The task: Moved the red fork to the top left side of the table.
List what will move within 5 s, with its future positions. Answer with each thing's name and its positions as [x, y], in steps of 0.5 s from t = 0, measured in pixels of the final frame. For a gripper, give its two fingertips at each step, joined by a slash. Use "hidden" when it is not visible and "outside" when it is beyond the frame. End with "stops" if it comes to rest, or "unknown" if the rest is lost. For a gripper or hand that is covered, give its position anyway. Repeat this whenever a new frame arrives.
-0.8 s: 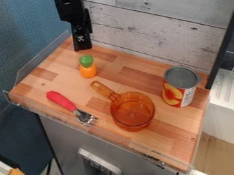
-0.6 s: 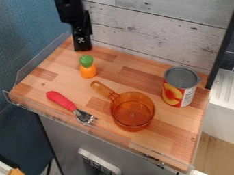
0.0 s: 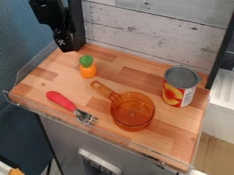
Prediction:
red-handled fork: [70, 107] [70, 107] [70, 107] [70, 107] [72, 104] [72, 98] [63, 85] [53, 72] [52, 69] [52, 68] [53, 67]
black robot gripper: [69, 51]/[73, 34] [58, 77]/[67, 56] [55, 91]/[67, 71] [52, 106]/[67, 86] [58, 107]/[68, 92] [62, 103]/[67, 94] [52, 90]/[58, 81] [43, 77]/[48, 68] [42, 74]/[47, 65] [43, 73]/[48, 64] [44, 72]/[49, 63]

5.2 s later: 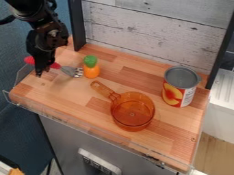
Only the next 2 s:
red-handled fork: [53, 66] [66, 64] [78, 62] [97, 69] [115, 69]
orange toy pineapple with green top: [91, 67] [104, 67] [115, 68] [135, 70] [153, 69]
black robot gripper: [45, 72]/[49, 63] [58, 69]/[63, 60] [72, 68]/[76, 59] [89, 73]/[94, 64] [108, 74]/[112, 65]

